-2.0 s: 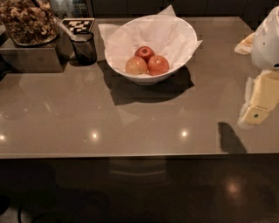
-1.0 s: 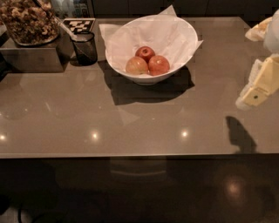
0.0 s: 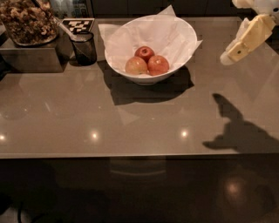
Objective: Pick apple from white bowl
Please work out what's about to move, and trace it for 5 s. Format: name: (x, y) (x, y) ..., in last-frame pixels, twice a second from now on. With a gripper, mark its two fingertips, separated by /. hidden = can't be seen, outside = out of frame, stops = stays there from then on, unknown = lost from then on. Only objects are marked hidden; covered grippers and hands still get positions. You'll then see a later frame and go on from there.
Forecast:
robot gripper: (224, 61)/(234, 3) (216, 62)/(225, 8) (199, 57)/(207, 8) (195, 49)/(200, 19) (184, 46)/(188, 24) (170, 49)/(173, 24) (164, 53)/(167, 30) (165, 59)/(168, 35) (165, 63)/(168, 38) (164, 64)/(167, 39) (161, 62)/(165, 37)

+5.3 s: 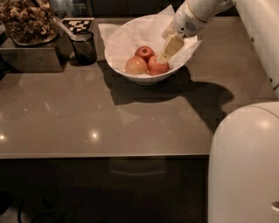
robot gripper: (160, 61)/(164, 36) (161, 63)/(167, 39) (160, 65)/(166, 41) (157, 67)/(164, 44) (155, 69)/(161, 47) (153, 72)/(159, 51) (152, 72)/(158, 53) (151, 72)/(157, 54) (150, 72)/(157, 54) (152, 72)/(158, 53) (156, 67)/(160, 49)

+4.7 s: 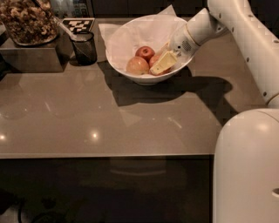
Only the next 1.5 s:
red apple: (160, 65) (162, 58) (164, 46) (165, 38)
robot gripper: (153, 71)/(158, 53) (157, 62)/(160, 45) (160, 50)/(161, 32) (161, 42)/(161, 24)

